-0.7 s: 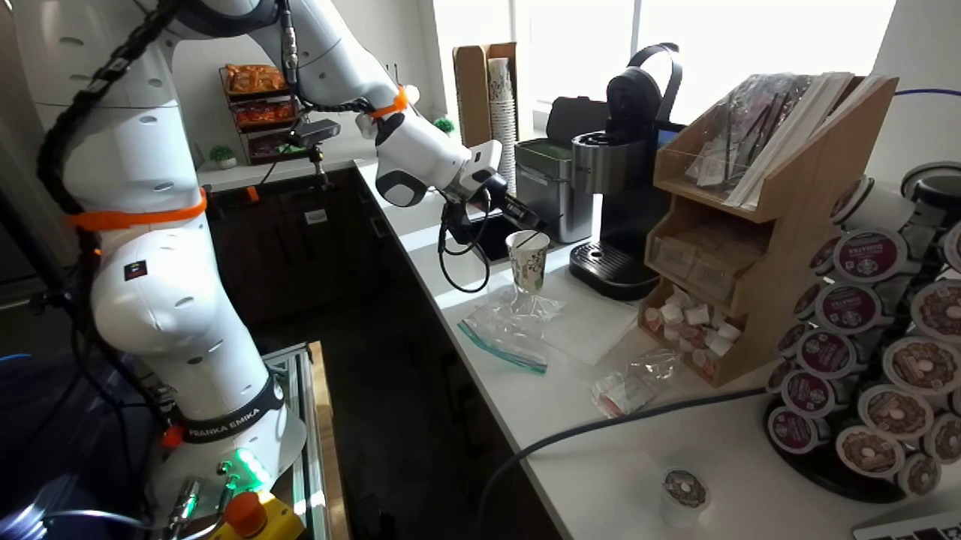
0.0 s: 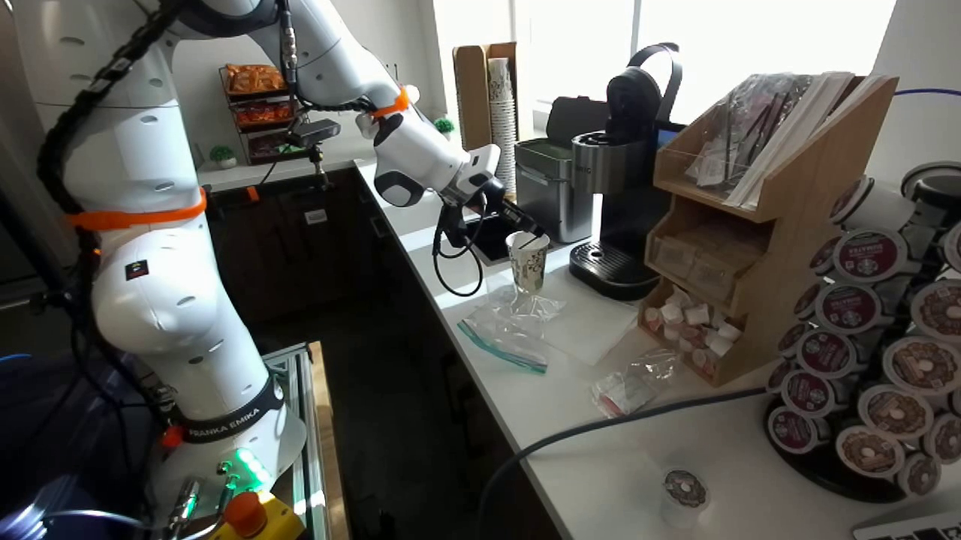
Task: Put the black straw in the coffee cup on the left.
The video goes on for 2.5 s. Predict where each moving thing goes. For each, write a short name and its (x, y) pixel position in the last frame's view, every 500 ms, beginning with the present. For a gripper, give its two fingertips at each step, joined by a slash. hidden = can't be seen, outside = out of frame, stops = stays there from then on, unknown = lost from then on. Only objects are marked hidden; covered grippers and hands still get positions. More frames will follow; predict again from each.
gripper: (542, 233)/(541, 232) (544, 233)/(535, 226) (546, 224)/(529, 211) (551, 213)/(529, 198) (550, 223)/(523, 207) (552, 213)/(520, 201)

